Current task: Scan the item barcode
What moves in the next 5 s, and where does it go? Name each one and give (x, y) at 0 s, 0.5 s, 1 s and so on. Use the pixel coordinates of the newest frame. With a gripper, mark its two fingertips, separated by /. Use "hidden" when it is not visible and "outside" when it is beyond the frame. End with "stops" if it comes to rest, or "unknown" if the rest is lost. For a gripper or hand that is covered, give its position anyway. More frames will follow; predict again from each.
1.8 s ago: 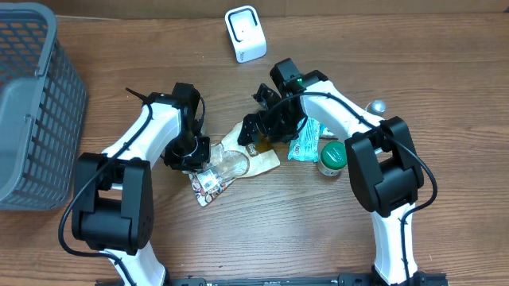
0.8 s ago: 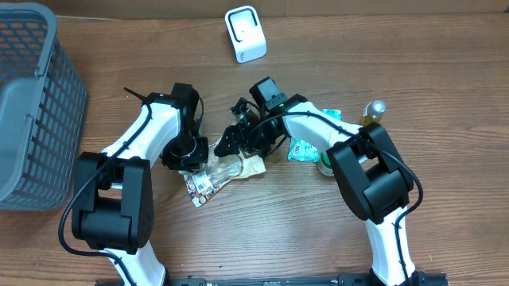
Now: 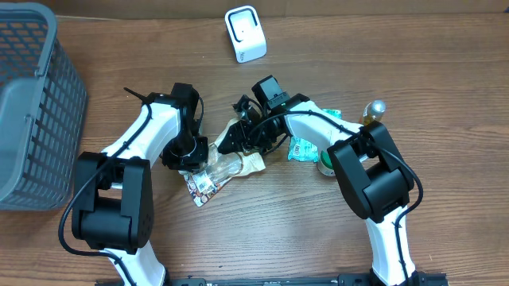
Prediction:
beige snack pouch with clear window: (223, 163) (218, 163) (225, 143) (237, 114) (224, 95) (224, 42) hidden hidden (225, 6) (228, 17) (228, 19)
robot's left gripper: (194, 170)/(197, 170) (196, 169)/(197, 169) (196, 111)/(199, 111) (158, 94)/(163, 92) (109, 95)/(146, 84) (104, 96)/(143, 84) stops
robot's right gripper: (221, 151)/(234, 152) (224, 151)/(231, 152) (224, 139)/(230, 138) (245, 111)/(245, 111) (234, 101)/(234, 101) (232, 20)/(232, 20) outside (236, 4)/(236, 4) (237, 19)/(237, 19) (232, 36)/(232, 36) (231, 36)/(231, 36)

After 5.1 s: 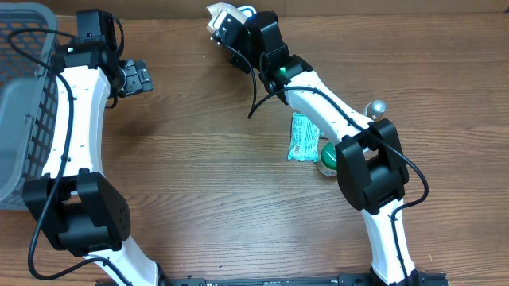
beige snack pouch with clear window: (228, 19) (227, 18) (256, 65) (262, 93) (268, 121) (272, 138) stops
robot's right gripper: (231, 36)/(231, 36) (234, 34)/(234, 34) (265, 68)/(265, 68) (270, 116)/(271, 116) (269, 118)/(280, 116) (268, 109)/(298, 101) (278, 94)/(311, 86) (279, 93)/(313, 86) (280, 93)/(313, 86) (293, 59)/(335, 48) (380, 138)/(437, 127)

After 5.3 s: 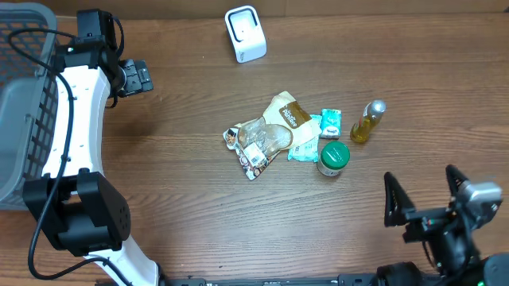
robot's left gripper: (103, 96)/(143, 84) (103, 96)/(143, 84) (103, 96)/(143, 84) (103, 96)/(143, 84) (103, 96)/(143, 84) (103, 96)/(143, 84) (103, 96)/(143, 84) (84, 82)/(129, 67) (26, 87)/(86, 64) (38, 109)/(96, 87) (74, 159)/(124, 140)
robot's right gripper: (389, 175)/(443, 166) (371, 166)/(420, 155) (373, 160)/(423, 145) (351, 162)/(391, 153) (349, 165)/(388, 157) stops

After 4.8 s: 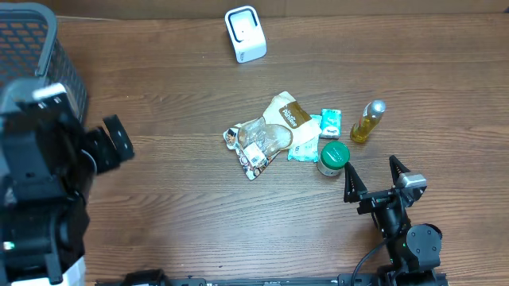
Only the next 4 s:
robot's left gripper: (63, 143)/(116, 124) (62, 135)/(115, 117) (48, 138)/(107, 128) (44, 170)/(109, 168) (74, 164)/(131, 163) (106, 158)/(153, 154) (122, 168)/(166, 164) stops

